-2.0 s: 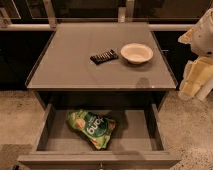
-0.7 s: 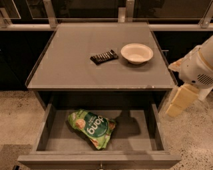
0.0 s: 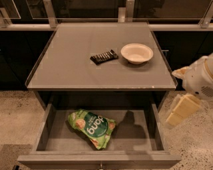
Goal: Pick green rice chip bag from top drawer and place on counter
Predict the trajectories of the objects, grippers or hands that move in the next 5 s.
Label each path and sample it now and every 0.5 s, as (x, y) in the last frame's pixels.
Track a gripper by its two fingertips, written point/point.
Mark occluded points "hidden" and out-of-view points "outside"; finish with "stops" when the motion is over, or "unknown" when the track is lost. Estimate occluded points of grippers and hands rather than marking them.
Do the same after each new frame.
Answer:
robot gripper: (167, 126)/(172, 73) (152, 144)/(167, 93) (147, 149)/(166, 101) (141, 150)/(162, 105) (126, 152)/(146, 111) (122, 151)/(142, 111) (112, 148)/(131, 111) (104, 146)/(124, 111) (104, 145)/(125, 111) (97, 141)/(118, 109) (91, 139)/(112, 108)

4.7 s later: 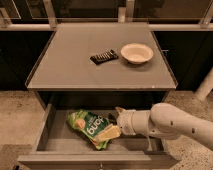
green rice chip bag: (93, 128) (93, 128) (91, 128) (89, 128) (88, 129) (87, 128) (86, 127) (87, 126) (89, 123) (92, 116) (92, 111)
robot gripper: (95, 139)/(116, 108) (90, 139)/(110, 109) (87, 139)/(105, 111) (85, 139)/(102, 114) (83, 138)/(99, 117) (84, 137)/(98, 117) (84, 135)/(96, 118) (86, 133)/(97, 117) (89, 130)/(100, 114) (93, 124)/(105, 106) (94, 119)/(106, 100)

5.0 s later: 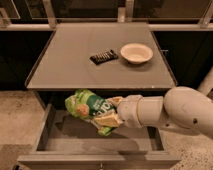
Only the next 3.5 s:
green rice chip bag: (92, 111) (91, 104) (92, 91) (92, 73) (92, 64) (92, 64) (94, 68) (96, 71)
robot gripper: (94, 119)/(106, 100) (93, 113)/(104, 93) (94, 99)/(104, 79) (96, 81)/(105, 62) (95, 71)/(104, 54) (95, 71)/(104, 54) (94, 71)/(101, 55) (95, 77)/(104, 51)

